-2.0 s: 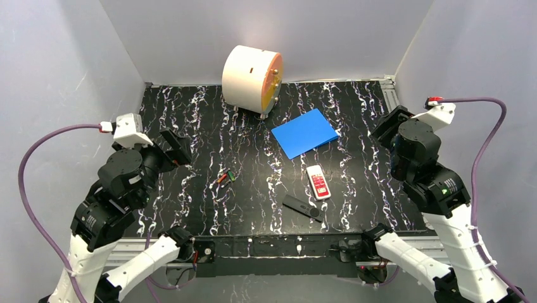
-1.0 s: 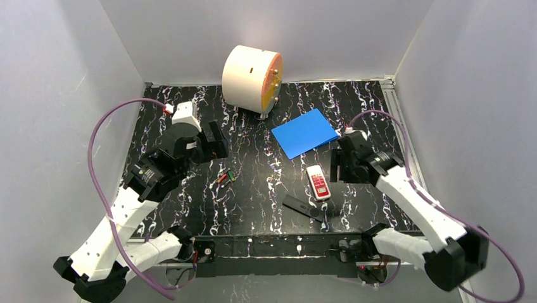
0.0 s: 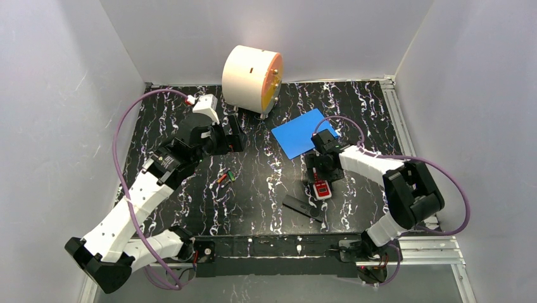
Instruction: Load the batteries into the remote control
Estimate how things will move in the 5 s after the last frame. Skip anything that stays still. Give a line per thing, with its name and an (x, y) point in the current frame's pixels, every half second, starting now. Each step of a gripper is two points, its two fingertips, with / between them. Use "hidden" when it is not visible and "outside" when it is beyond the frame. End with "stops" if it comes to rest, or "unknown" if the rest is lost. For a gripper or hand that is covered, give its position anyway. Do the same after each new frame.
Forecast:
white and red remote control: (319, 182) (319, 181) (303, 151) (287, 130) (281, 131) (279, 132) (271, 123) (270, 119) (273, 116) (280, 100) (283, 83)
white battery cover: hidden hidden hidden hidden hidden hidden (280, 116) (283, 114) (287, 114) (294, 98) (301, 82)
robot's left gripper: (222, 140)/(246, 136) (223, 143)/(247, 139) (245, 151)/(265, 147) (264, 144)/(281, 143) (277, 144)/(283, 143) (274, 142)/(276, 143) (256, 132)/(257, 135) (257, 118)/(258, 120) (260, 115)/(261, 118) (240, 92)/(266, 106) (267, 120)/(279, 112)
robot's right gripper: (311, 183)/(331, 180) (311, 178)/(325, 176) (296, 147)/(309, 148) (283, 123)/(292, 130) (275, 124)/(284, 132) (275, 120)/(290, 134) (279, 107)/(290, 124) (278, 110)/(283, 126) (278, 109)/(279, 115) (285, 96)/(285, 101) (290, 79)/(290, 82)

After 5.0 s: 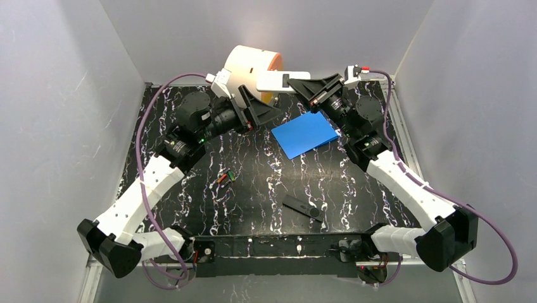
white and red remote control: (284, 81) (278, 90) (276, 94) (273, 91) (264, 88) (265, 101) (265, 105) (258, 106) (254, 107) stops
white battery cover: (301, 81) (295, 89) (293, 94) (290, 93) (280, 93) (280, 110) (279, 115) (274, 114) (271, 113) stops
robot's left gripper: (268, 120)/(280, 112) (272, 104)/(276, 92) (275, 95)/(276, 89) (273, 90)/(273, 88) (265, 89)/(265, 87) (266, 101)/(266, 99) (263, 104)/(264, 103) (259, 110)/(259, 108) (254, 108)/(254, 107) stops
robot's right gripper: (290, 79)/(290, 82) (286, 89)/(285, 92) (284, 91)/(283, 94) (286, 94)/(284, 105) (284, 97)/(285, 103) (276, 106)/(277, 109) (277, 112)/(277, 113) (276, 114)/(275, 116) (278, 103)/(277, 107) (275, 109)/(276, 114) (274, 111)/(275, 114)

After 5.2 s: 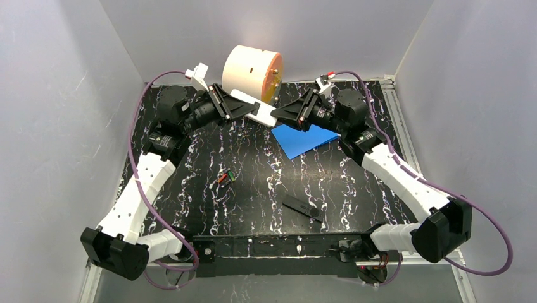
white and red remote control: (253, 108) (252, 108) (251, 111) (246, 115) (242, 123) (247, 121) (254, 112) (253, 108) (251, 112) (249, 118) (247, 124)
white battery cover: (268, 116) (267, 117) (264, 118) (274, 148) (290, 176) (297, 182) stops
robot's left gripper: (252, 107)/(253, 106) (252, 109)/(253, 107) (250, 111)/(251, 110) (247, 115)/(248, 114) (239, 126)/(241, 125) (251, 121)/(253, 120) (254, 112)/(255, 111) (253, 108)/(253, 107) (251, 110)/(252, 102) (248, 120)/(248, 116) (248, 126)/(249, 121)
robot's right gripper: (272, 111)/(273, 114) (270, 111)/(271, 117) (269, 118)/(270, 120) (272, 110)/(272, 110) (281, 139)/(282, 140) (280, 130)/(288, 138) (273, 104)/(271, 110) (269, 97)/(266, 103) (266, 103)/(265, 104) (264, 111)/(263, 112) (260, 115)/(260, 116)

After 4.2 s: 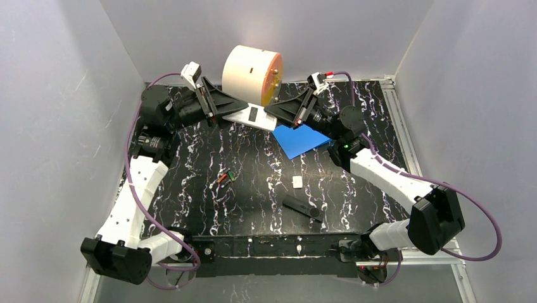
white and red remote control: (250, 115) (248, 120) (246, 126) (247, 128) (233, 141) (195, 141) (167, 148) (155, 154) stops
robot's left gripper: (247, 114)/(247, 105) (248, 124)/(248, 121) (249, 129)/(250, 125) (250, 131)/(250, 130) (234, 143)/(236, 143) (197, 143)/(199, 142) (170, 150)/(173, 148) (158, 154)/(161, 153) stops
robot's right gripper: (265, 106)/(264, 108) (262, 114)/(262, 115) (259, 115)/(259, 116) (260, 112)/(264, 116) (273, 117)/(284, 127) (240, 161)/(253, 168) (224, 176)/(236, 174) (216, 176)/(228, 175) (220, 179)/(231, 179) (224, 182)/(231, 181) (240, 186)/(242, 185)

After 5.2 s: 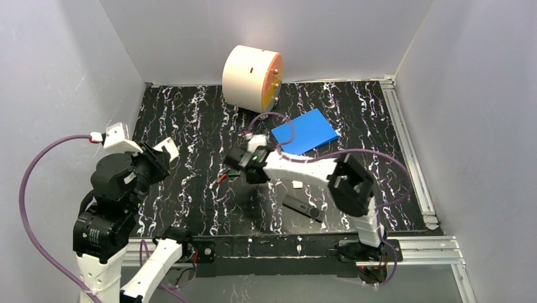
white and red remote control: (161, 154) (169, 152) (171, 154) (171, 151) (166, 137) (166, 132) (167, 131) (166, 132) (166, 132) (167, 132) (187, 137)
robot's left gripper: (164, 155)/(167, 153) (172, 153)/(175, 152) (171, 155)/(173, 154) (176, 154)/(179, 153) (166, 136)/(169, 134) (171, 132)/(174, 131) (171, 132)/(173, 130) (170, 132)/(173, 131) (171, 133)/(174, 131) (171, 133)/(174, 132) (186, 137)/(189, 136)
robot's right gripper: (258, 178)/(260, 178) (274, 171)/(276, 172) (267, 171)/(274, 177) (258, 146)/(277, 147) (274, 166)/(277, 149) (273, 175)/(272, 158) (271, 179)/(269, 163) (270, 178)/(269, 169) (267, 174)/(267, 172) (267, 173)/(268, 171) (271, 176)/(272, 174)

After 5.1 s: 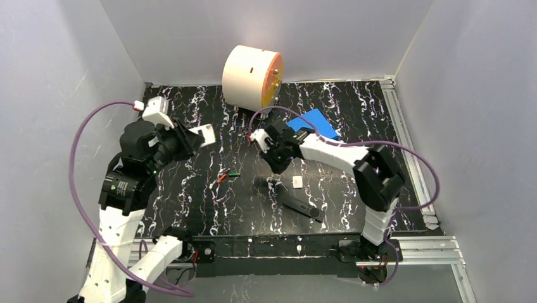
white and red remote control: (194, 139) (218, 133) (240, 127) (247, 114) (246, 112) (246, 111) (245, 109) (245, 107) (247, 104) (246, 97) (246, 96)
black battery: (276, 172) (279, 138) (278, 103) (262, 106) (258, 107) (258, 106) (258, 105) (257, 103) (259, 101) (258, 92) (258, 91)
robot's left gripper: (200, 139)/(202, 138) (230, 137)/(231, 137) (243, 129)/(244, 128) (248, 116)/(248, 115) (248, 114)/(248, 113) (248, 112)/(248, 111) (247, 110)/(247, 109) (247, 109)/(247, 108) (246, 106)/(246, 105) (246, 98)/(246, 97) (246, 97)/(245, 96)
robot's right gripper: (274, 171)/(275, 169) (281, 141)/(283, 140) (277, 101)/(279, 101) (261, 102)/(263, 101) (257, 102)/(259, 102) (259, 100)/(261, 99) (257, 101)/(261, 99) (256, 99)/(263, 96) (261, 83)/(277, 81) (265, 76)/(275, 89) (256, 74)/(261, 92)

